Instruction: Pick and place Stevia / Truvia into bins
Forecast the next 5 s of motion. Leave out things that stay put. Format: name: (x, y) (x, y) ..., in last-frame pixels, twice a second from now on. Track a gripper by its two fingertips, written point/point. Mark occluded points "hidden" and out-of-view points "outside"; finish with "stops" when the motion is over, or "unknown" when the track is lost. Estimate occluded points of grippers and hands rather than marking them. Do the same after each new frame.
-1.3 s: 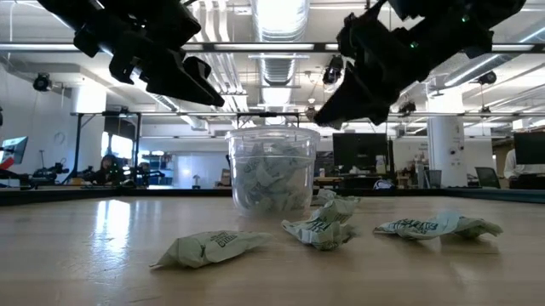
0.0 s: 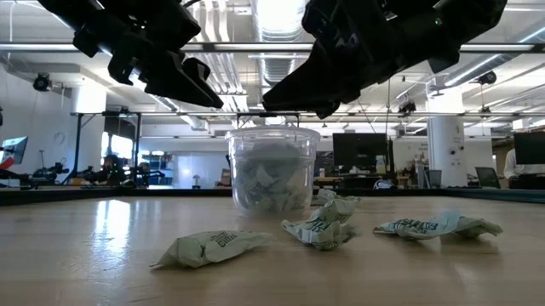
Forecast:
robot's left gripper: (221, 105)/(212, 105) (215, 111)/(205, 110) (223, 127)/(218, 131) (244, 171)/(240, 178) (259, 187)/(259, 191) (270, 191)/(272, 194) (269, 200)/(273, 203) (269, 200)/(272, 203) (269, 199)/(271, 200) (265, 202)/(266, 204) (264, 202)/(264, 202)
robot's right gripper: (266, 101)/(266, 106) (302, 97)/(299, 103) (350, 122)/(350, 123) (352, 125)/(352, 127) (352, 125)/(352, 128) (358, 135)/(358, 137) (360, 138)/(360, 140) (363, 142)/(363, 142) (364, 149)/(364, 150) stops

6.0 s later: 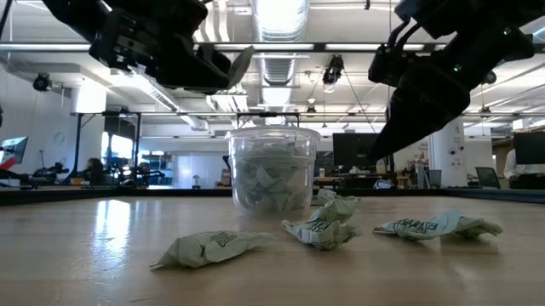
green sweetener packet: (234, 71) (254, 112) (269, 145) stops
green sweetener packet: (471, 227) (471, 227) (471, 227) (471, 227) (471, 227) (472, 227) (466, 223) (428, 181) (365, 123) (302, 113) (276, 116)
green sweetener packet: (418, 227) (418, 227) (418, 227) (418, 227) (418, 227) (418, 227) (415, 226) (406, 225) (399, 225) stops
robot's left gripper: (230, 88)/(230, 88) (256, 123)/(256, 123) (260, 123)/(250, 124) (234, 127)/(219, 127) (227, 111)/(212, 108) stops
robot's right gripper: (368, 161)/(368, 161) (369, 158)/(369, 159) (371, 160)/(371, 161) (407, 146)/(400, 153) (455, 148)/(435, 162) (464, 216)/(443, 223) (455, 230)/(443, 231) (433, 209)/(433, 209) (341, 81)/(341, 81) (292, 106)/(292, 106) (269, 119)/(269, 119)

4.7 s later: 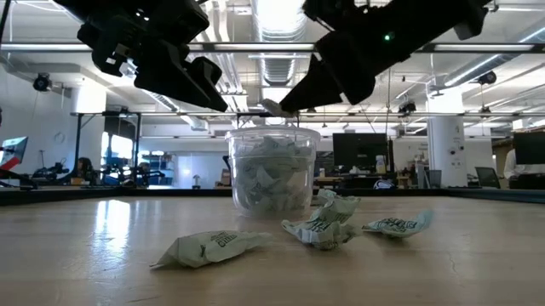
clear plastic tub: (272, 172) (272, 172) (272, 172) (272, 172) (308, 170) (343, 167) (425, 165) (435, 169) (429, 172) (427, 172) (432, 172)
green sweetener packet: (269, 147) (269, 147) (269, 147) (269, 147) (305, 156) (341, 165) (419, 174) (431, 176) (427, 178) (426, 178) (432, 179)
green sweetener packet: (277, 109) (275, 120) (274, 131) (272, 143) hidden hidden hidden hidden hidden hidden hidden
robot's left gripper: (225, 109)/(210, 106) (225, 109)/(210, 106) (224, 110)/(209, 107) (212, 95)/(187, 86) (206, 70)/(158, 55) (245, 138)/(199, 124) (245, 129)/(202, 115) (227, 113)/(195, 104) (219, 135)/(188, 131) (213, 142)/(183, 140) (210, 149)/(180, 149)
robot's right gripper: (281, 110)/(281, 110) (267, 126)/(267, 126) (265, 119)/(267, 116) (328, 95)/(326, 94) (381, 101)/(377, 102) (394, 146)/(390, 144) (398, 144)/(394, 142) (394, 109)/(393, 108) (437, 111)/(436, 109) (425, 134)/(425, 123) (432, 154)/(432, 141)

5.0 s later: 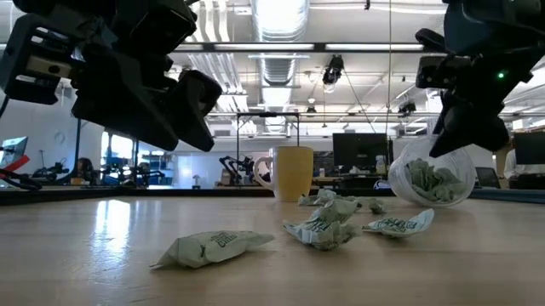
clear plastic tub: (432, 172) (431, 166) (423, 139) (366, 151) (291, 160) (274, 165) (257, 170) (247, 173) stops
green sweetener packet: (432, 179) (431, 173) (423, 143) (366, 155) (291, 162) (275, 165) (258, 168) (248, 170) stops
robot's left gripper: (210, 149)/(180, 149) (210, 150)/(181, 150) (210, 150)/(181, 150) (178, 161)/(156, 165) (135, 146)/(115, 145) (133, 143)/(113, 142) (134, 143)/(114, 142) (136, 144)/(116, 143) (145, 136)/(125, 134) (155, 133)/(135, 131) (159, 142)/(139, 142)
robot's right gripper: (432, 154)/(432, 141) (434, 153)/(434, 152) (426, 131)/(426, 131) (369, 142)/(369, 141) (297, 153)/(297, 153) (269, 151)/(268, 151) (271, 144)/(271, 146) (302, 106)/(300, 110) (351, 114)/(346, 118) (381, 179)/(372, 177) (382, 197)/(372, 194)

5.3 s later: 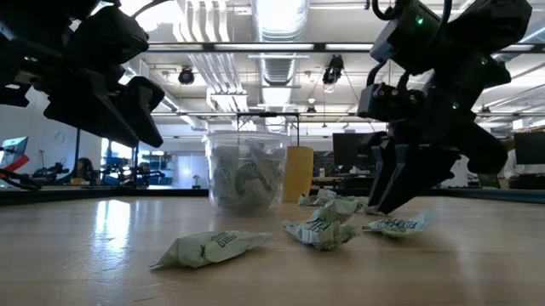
green sweetener packet: (372, 206) (375, 200) (324, 140) (278, 86) (258, 123) (258, 150) stops
green sweetener packet: (211, 248) (211, 248) (211, 248) (211, 248) (211, 248) (211, 248) (211, 248) (211, 248) (208, 249) (200, 249) (188, 242)
robot's left gripper: (159, 143)/(139, 144) (159, 143)/(139, 144) (158, 144)/(138, 144) (159, 143)/(138, 144) (161, 140)/(141, 140) (161, 111)/(132, 102) (203, 137)/(154, 131) (242, 189)/(189, 192) (250, 200)/(198, 207) (245, 242)/(192, 257) (215, 256)/(195, 261)
robot's right gripper: (381, 213)/(373, 210) (376, 197)/(376, 197) (326, 138)/(325, 138) (279, 82)/(279, 82) (263, 113)/(263, 113) (291, 117)/(287, 118) (360, 133)/(353, 136) (375, 152)/(369, 154) stops

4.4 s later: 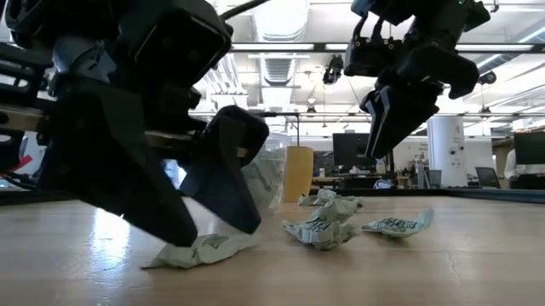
green sweetener packet: (203, 250) (191, 244) (204, 173) (225, 87) (230, 128) (232, 148) stops
green sweetener packet: (341, 202) (341, 202) (341, 202) (341, 202) (341, 202) (341, 202) (339, 202) (336, 202) (326, 190) (304, 127) (262, 124)
robot's left gripper: (251, 235)/(198, 248) (224, 255)/(194, 263) (218, 171)/(213, 170) (237, 85)/(236, 86) (242, 121)/(241, 123) (239, 118)/(232, 125) (219, 92)/(213, 96) (200, 78)/(193, 79) (198, 80)/(191, 81) stops
robot's right gripper: (377, 157)/(371, 158) (375, 156)/(371, 157) (375, 156)/(371, 157) (367, 163)/(363, 164) (342, 150)/(337, 151) (338, 197)/(331, 194) (335, 204)/(331, 200) (333, 203)/(332, 202) (325, 188)/(325, 188) (305, 127)/(305, 127) (264, 119)/(264, 119)

